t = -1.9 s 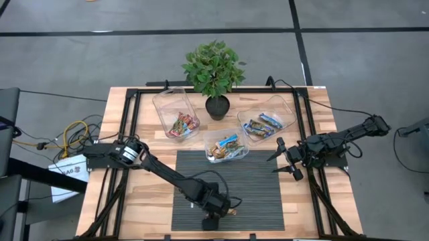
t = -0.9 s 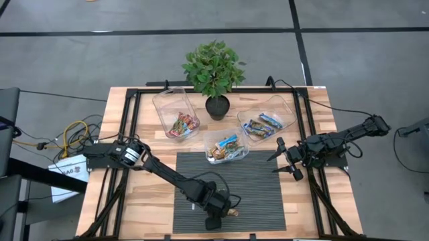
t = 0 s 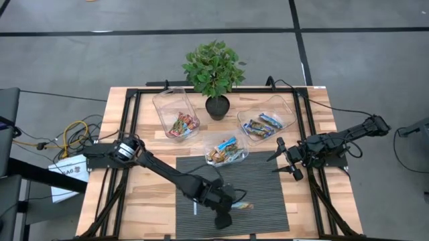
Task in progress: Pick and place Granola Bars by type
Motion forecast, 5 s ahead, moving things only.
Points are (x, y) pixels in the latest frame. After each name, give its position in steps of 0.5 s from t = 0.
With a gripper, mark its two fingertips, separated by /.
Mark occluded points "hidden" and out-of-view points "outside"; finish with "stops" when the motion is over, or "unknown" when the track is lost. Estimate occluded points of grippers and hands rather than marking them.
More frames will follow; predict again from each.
granola bar in light blue wrapper: (241, 206) (254, 190) (248, 176) (235, 162) (197, 142) (178, 131) (176, 124) (174, 106) (172, 96) (176, 106) (179, 117)
robot's left gripper: (230, 208)/(230, 209) (247, 197)/(247, 199) (248, 187)/(248, 188) (230, 169)/(230, 171) (193, 148)/(193, 149) (172, 139)/(173, 141) (172, 134)/(173, 135) (169, 113)/(170, 113) (168, 104)/(169, 105) (173, 112)/(174, 112) (172, 124)/(173, 124)

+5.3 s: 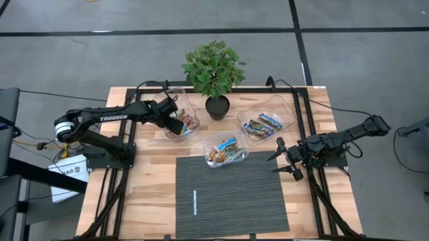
robot's left gripper: (172, 124)/(173, 124) (170, 122)/(175, 124) (170, 119)/(175, 124) (168, 119)/(171, 126) (169, 135)/(169, 144) (167, 144)/(165, 153) (167, 140)/(166, 149) (168, 149)/(165, 158) stops

